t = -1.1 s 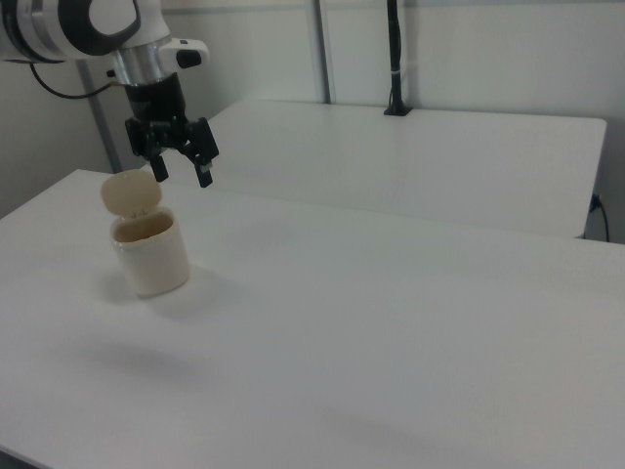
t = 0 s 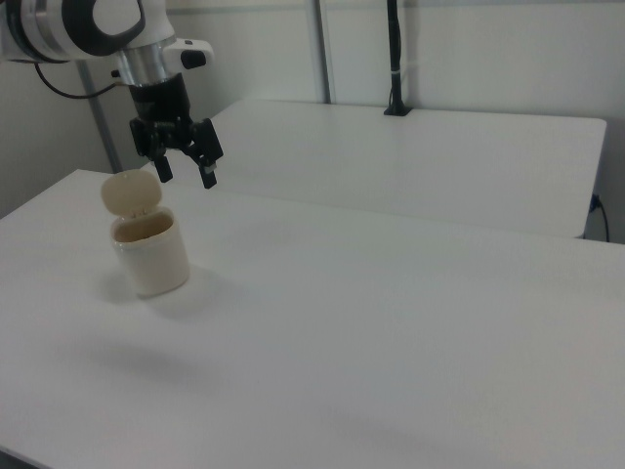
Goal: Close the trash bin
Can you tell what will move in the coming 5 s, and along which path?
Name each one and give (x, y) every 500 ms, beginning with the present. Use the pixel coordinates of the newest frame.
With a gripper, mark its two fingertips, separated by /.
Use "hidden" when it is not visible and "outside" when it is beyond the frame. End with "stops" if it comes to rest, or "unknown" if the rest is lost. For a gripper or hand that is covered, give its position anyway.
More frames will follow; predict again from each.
gripper: (210, 185)/(170, 180) (207, 188)/(176, 184) (194, 190)/(191, 190) (193, 193)/(190, 193) (181, 200)/(177, 200) (159, 189)/(156, 189) (145, 175)/(142, 175) (132, 139)/(129, 139) (131, 151)/(128, 151) (133, 177)/(132, 178) (131, 193)/(131, 193)

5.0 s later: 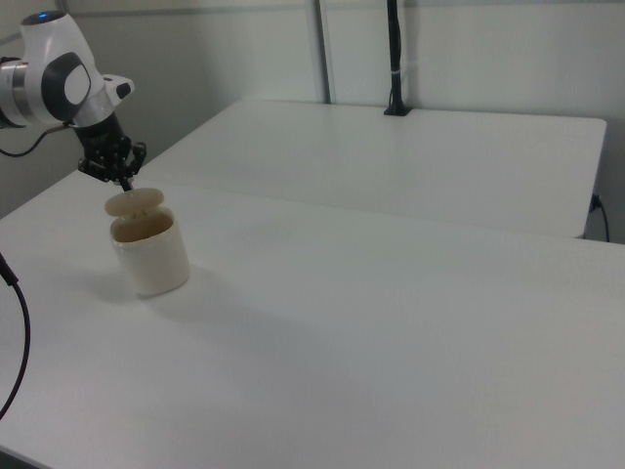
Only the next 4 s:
cream trash bin lid: (135, 202) (138, 212) (142, 222) stops
gripper: (131, 192)/(131, 192) (133, 210)/(133, 210) (147, 225)/(146, 225) (149, 231)/(149, 231) (160, 199)/(160, 199) (179, 190)/(178, 190) (183, 206)/(177, 204) (200, 202)/(166, 195) (208, 196)/(169, 193)

